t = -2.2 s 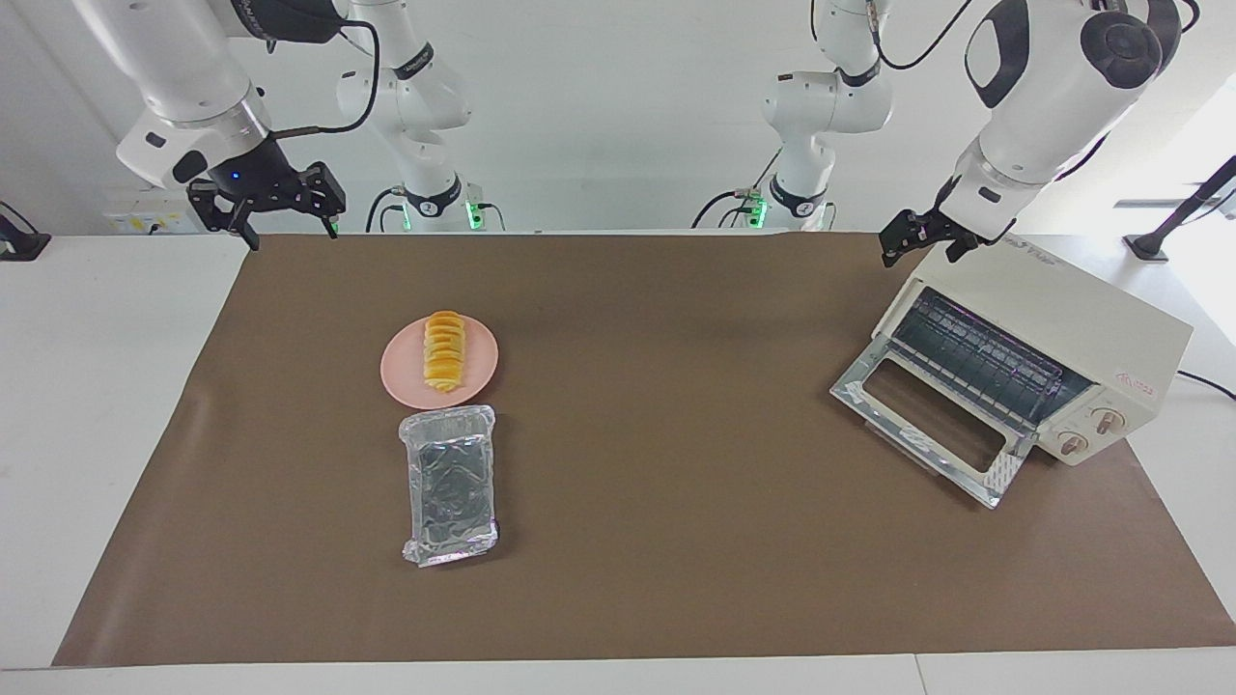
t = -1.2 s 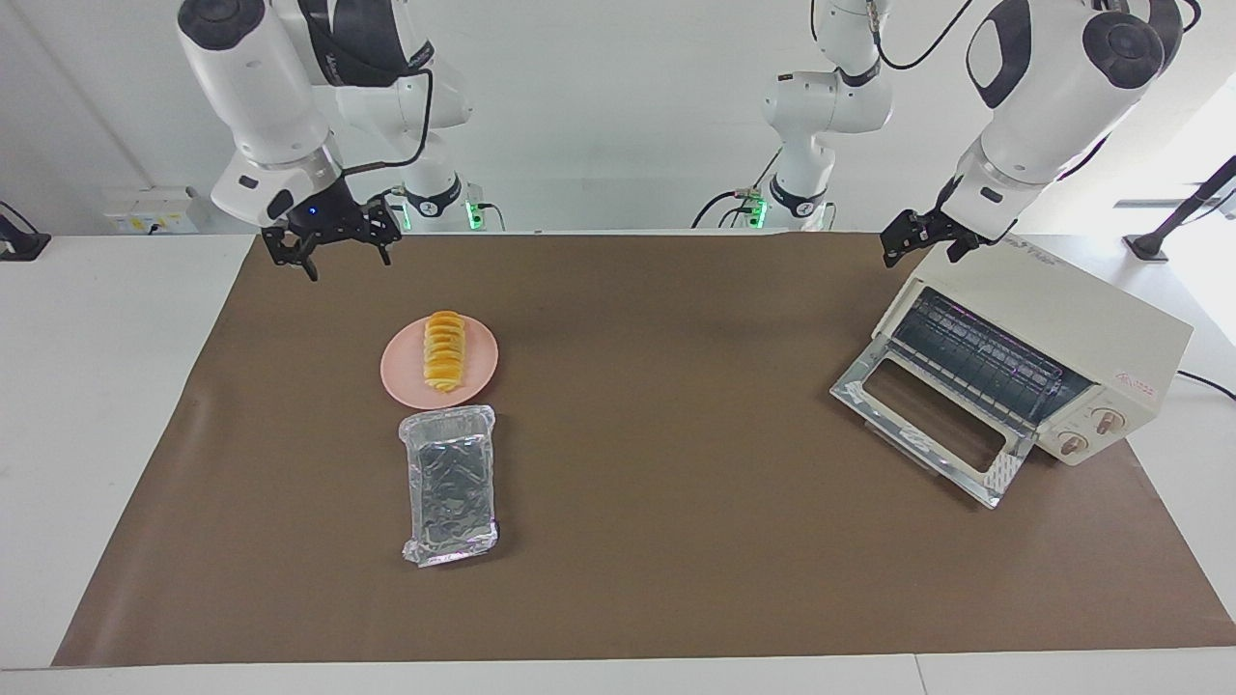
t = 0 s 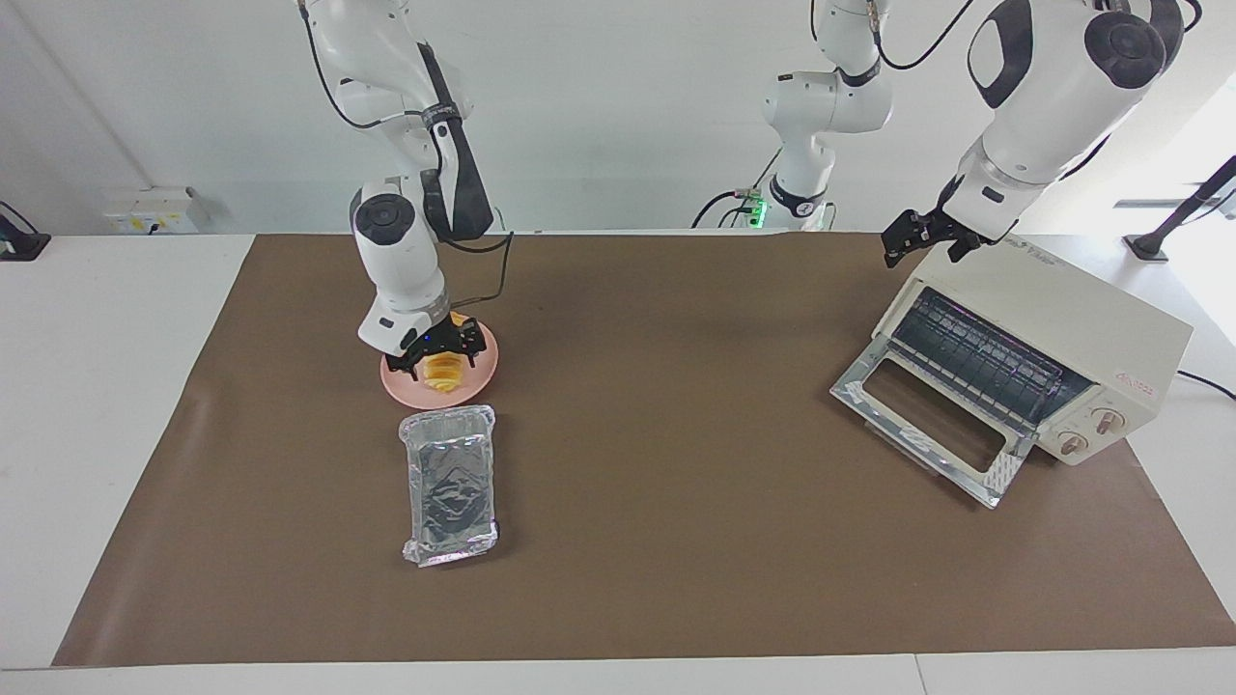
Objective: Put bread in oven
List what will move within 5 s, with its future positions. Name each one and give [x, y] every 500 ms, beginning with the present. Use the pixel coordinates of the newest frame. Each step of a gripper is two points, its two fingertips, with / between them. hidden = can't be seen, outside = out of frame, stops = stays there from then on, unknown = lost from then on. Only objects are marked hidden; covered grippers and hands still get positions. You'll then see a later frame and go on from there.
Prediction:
yellow ridged bread loaf: [444, 349] [445, 350] [447, 351] [448, 347] [433, 359] [433, 418] [445, 479] [454, 497] stops
robot's right gripper: [417, 378]/[469, 366] [420, 376]/[469, 364] [443, 373]/[455, 370] [447, 369]/[452, 368] [424, 373]/[430, 372] [422, 446]/[429, 444] [436, 508]/[442, 506] [449, 521]/[455, 519] [420, 508]/[470, 497] [370, 504]/[433, 490] [374, 520]/[431, 506]

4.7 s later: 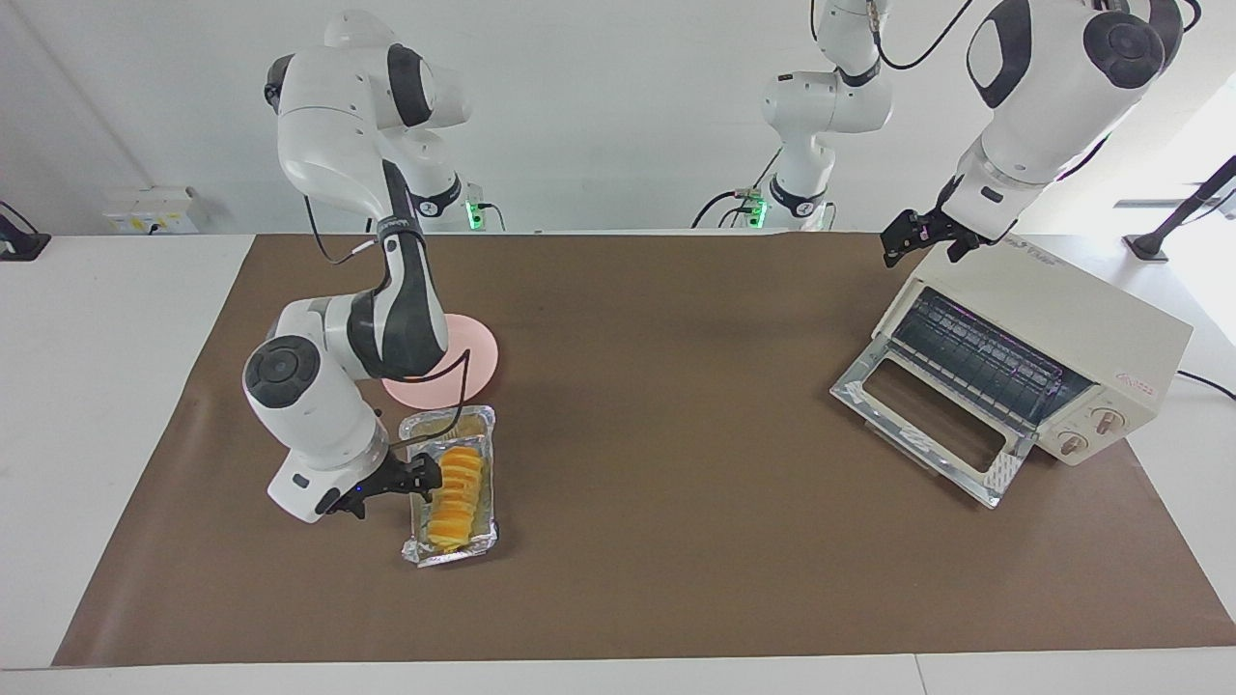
yellow ridged bread loaf: [454, 498] [454, 498] [448, 498] [454, 476] [599, 412] [677, 386] [685, 399] stops
aluminium foil tray: [450, 485] [450, 485] [443, 485] [450, 460] [602, 397] [681, 372] [691, 387] stops
robot's left gripper: [892, 263]/[951, 257] [892, 263]/[951, 257] [892, 263]/[951, 257] [892, 263]/[951, 257] [892, 263]/[952, 257] [893, 260]/[953, 254] [896, 257]/[956, 251] [897, 261]/[957, 255] [833, 303]/[892, 297] [676, 365]/[730, 361] [625, 397]/[676, 392]
robot's right gripper: [363, 513]/[426, 498] [383, 517]/[423, 507] [406, 510]/[408, 509] [410, 486]/[411, 485] [546, 424]/[547, 423] [648, 394]/[649, 394] [650, 410]/[651, 410] [628, 396]/[660, 392] [553, 390]/[612, 388] [424, 368]/[491, 356] [319, 329]/[390, 311]

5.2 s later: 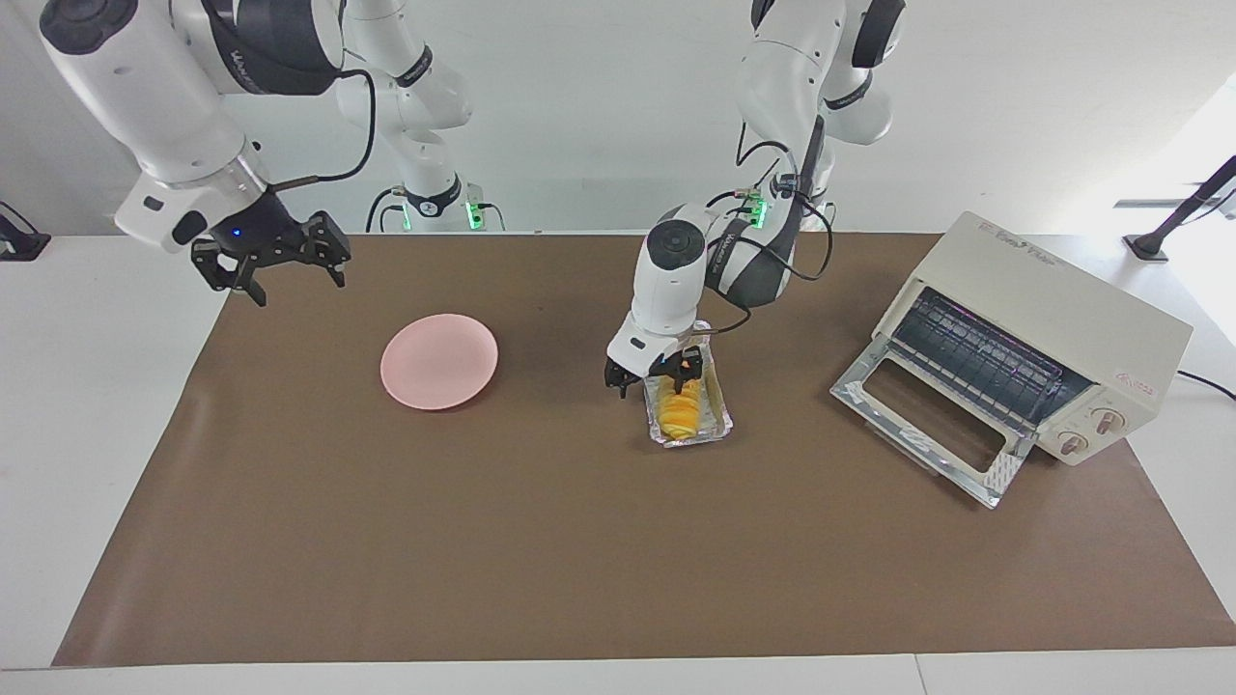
yellow ridged bread loaf: [680, 396] [680, 396] [680, 396] [700, 396] [817, 398] [901, 385] [962, 370] [977, 359] stops
aluminium foil tray: [682, 384] [682, 384] [682, 384] [700, 384] [813, 386] [900, 376] [963, 364] [979, 355] stops
robot's left gripper: [624, 398]/[675, 393] [611, 393]/[662, 387] [622, 392]/[653, 386] [661, 391]/[662, 391] [779, 408]/[780, 407] [873, 407]/[874, 406] [933, 390]/[933, 389] [955, 383]/[955, 382] [966, 390]/[967, 389] [960, 383]/[961, 382] [954, 380]/[957, 377]
robot's right gripper: [266, 300]/[339, 284] [251, 246]/[325, 231] stops

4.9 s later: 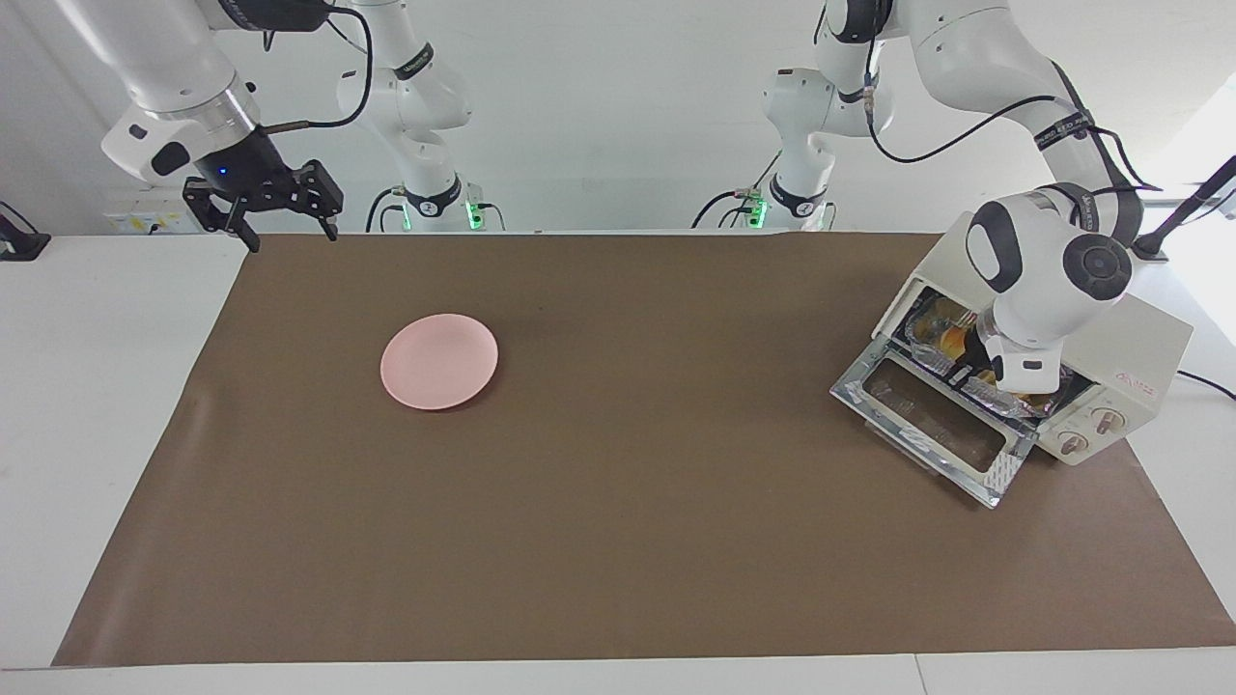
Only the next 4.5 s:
robot's left gripper: [955, 379]/[956, 378] [946, 391]/[972, 367] [956, 388]/[997, 354] [951, 308]/[1006, 290] [929, 246]/[987, 238] [914, 254]/[973, 248] [908, 252]/[968, 248] [908, 252]/[970, 249] [907, 257]/[969, 254] [908, 262]/[971, 261]

